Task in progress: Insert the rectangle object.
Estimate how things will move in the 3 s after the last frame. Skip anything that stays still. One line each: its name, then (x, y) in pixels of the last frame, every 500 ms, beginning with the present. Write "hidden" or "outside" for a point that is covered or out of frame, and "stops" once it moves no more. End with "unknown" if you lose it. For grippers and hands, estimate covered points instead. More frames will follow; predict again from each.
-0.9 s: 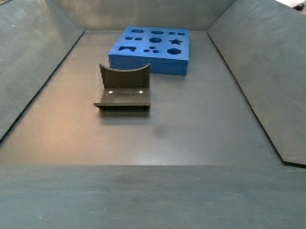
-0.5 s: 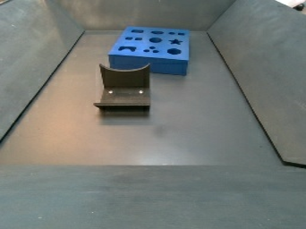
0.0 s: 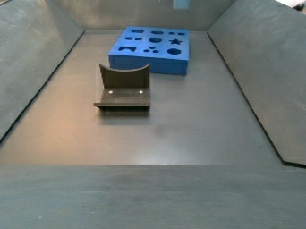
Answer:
light blue rectangular peg: (181, 2) hidden hidden hidden hidden (137, 15) (136, 16)

